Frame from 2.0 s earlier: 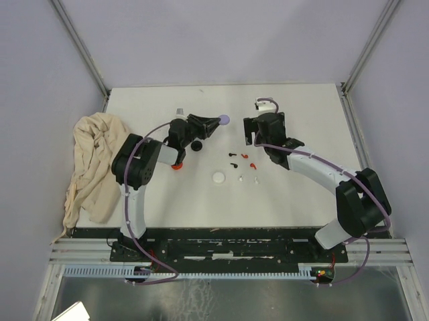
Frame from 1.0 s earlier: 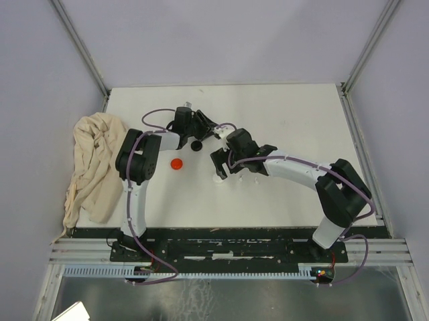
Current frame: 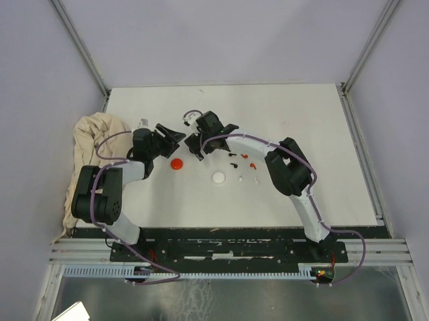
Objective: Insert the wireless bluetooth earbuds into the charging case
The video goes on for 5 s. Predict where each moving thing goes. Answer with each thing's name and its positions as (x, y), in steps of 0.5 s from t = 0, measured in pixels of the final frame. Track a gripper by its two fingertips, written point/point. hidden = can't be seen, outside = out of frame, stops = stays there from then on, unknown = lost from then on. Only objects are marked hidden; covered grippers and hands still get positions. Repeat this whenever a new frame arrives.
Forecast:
black charging case: hidden hidden hidden hidden hidden (198, 145) (202, 144) (205, 141) (206, 144) stops
robot's left gripper: (178, 144)/(184, 135) (171, 144)/(177, 134) (168, 145)/(173, 135) (167, 145)/(172, 135) (167, 145)/(172, 135) (168, 146)/(173, 137) (178, 145)/(182, 138) (193, 148)/(196, 142) (199, 150)/(202, 144) (202, 147)/(205, 143) (204, 145)/(205, 143)
robot's right gripper: (197, 155)/(211, 142) (195, 154)/(208, 140) (196, 149)/(208, 137) (197, 149)/(207, 138) (196, 150)/(203, 140) (196, 148)/(201, 141) (202, 144)/(209, 138) (204, 147)/(210, 141) stops

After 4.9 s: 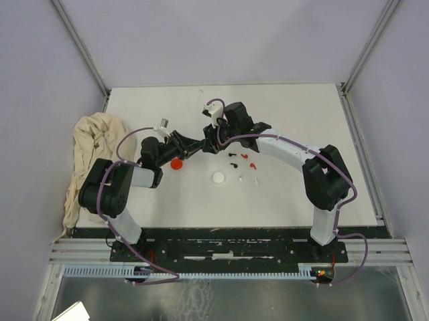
robot's right gripper: (204, 149)/(211, 143) (203, 151)/(214, 140) (214, 135)/(232, 124) (214, 142)/(232, 132) (215, 142)/(233, 133) (215, 140)/(232, 132) (232, 140)/(251, 134) (234, 153)/(247, 146) (229, 152)/(240, 144) (229, 157)/(238, 149) (229, 155)/(237, 147)

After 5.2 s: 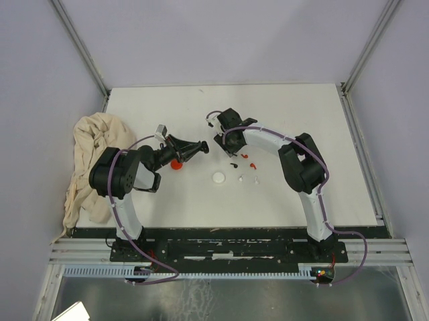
black charging case: (204, 147) (204, 147) (206, 147) (209, 147) (212, 147) (217, 147) (222, 148) stops
black earbud: (233, 154) (234, 154) (233, 145) (232, 135) (229, 130) (224, 134) (220, 137) (221, 139) (221, 140) hidden hidden
robot's left gripper: (201, 147)/(201, 145) (201, 147)/(201, 145) (201, 147)/(201, 145) (201, 147)/(201, 145) (214, 145)/(213, 142) (217, 146)/(217, 143) (219, 146)/(218, 144) stops
robot's right gripper: (230, 154)/(237, 148) (231, 153)/(235, 149) (233, 152)/(234, 151) (233, 135)/(234, 134) (226, 131)/(227, 130) (221, 133)/(222, 132) (220, 135)/(221, 134) (221, 137)/(221, 136) (221, 139)/(221, 138) (221, 140)/(222, 139) (221, 142)/(225, 137)

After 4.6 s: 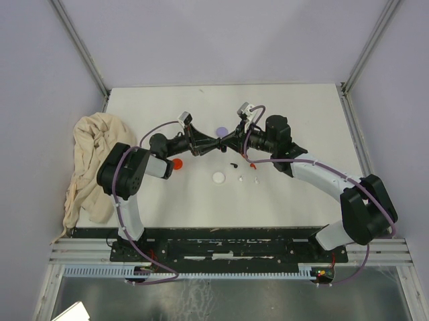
black charging case: (223, 145) (223, 145) (222, 144) (219, 147) (215, 148) (214, 148) stops
robot's left gripper: (220, 143)/(219, 141) (220, 143)/(219, 141) (219, 143)/(218, 140) (215, 145)/(214, 143) (211, 147)/(211, 144) (211, 146)/(210, 144) (211, 146)/(210, 144) stops
robot's right gripper: (222, 141)/(222, 140) (221, 142)/(226, 135) (234, 134)/(244, 126) (236, 163)/(247, 158) (231, 170)/(242, 164) (232, 171)/(243, 165) (227, 168)/(238, 162) (222, 167)/(232, 162) (220, 169)/(230, 164) (222, 172)/(232, 166) (225, 174)/(235, 168)

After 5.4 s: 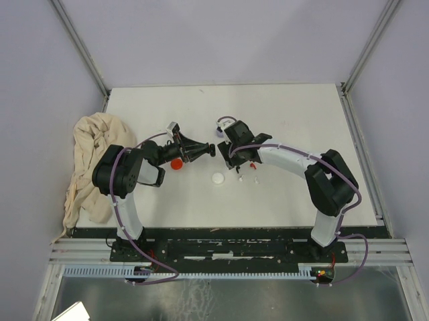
black charging case: (212, 150) (212, 150) (212, 150) (212, 150) (212, 150) (212, 151) (213, 151) (217, 150) (220, 148) stops
black earbud: (238, 169) (238, 170) (237, 170) (237, 170) (237, 169) (236, 163) (235, 145) (229, 140) (222, 141) stops
robot's left gripper: (208, 148)/(207, 146) (208, 149)/(207, 146) (208, 149)/(207, 146) (208, 149)/(207, 146) (208, 149)/(207, 146) (208, 149)/(207, 146) (209, 149)/(208, 146) (213, 149)/(212, 146) (216, 147)/(216, 144) stops
robot's right gripper: (228, 165)/(238, 159) (233, 169)/(243, 164) (234, 169)/(244, 164) (234, 168)/(242, 165) (236, 167)/(240, 166) (238, 155)/(238, 155) (238, 134)/(238, 134) (227, 135)/(227, 135) (222, 138)/(223, 138) stops

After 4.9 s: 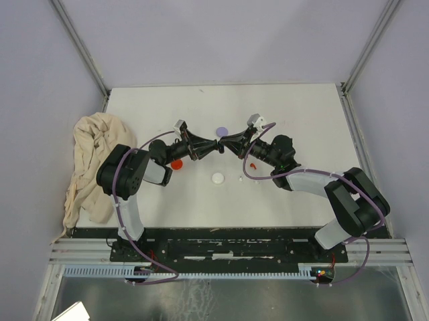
robot's right gripper: (221, 139)/(221, 139) (221, 139)/(222, 139) (222, 139)/(222, 139) (223, 140)/(223, 140) (222, 142)/(225, 138) (226, 137)/(238, 127) (237, 134)/(252, 127) (236, 145)/(250, 137) (231, 151)/(244, 142) (228, 154)/(240, 145) (228, 155)/(240, 145)

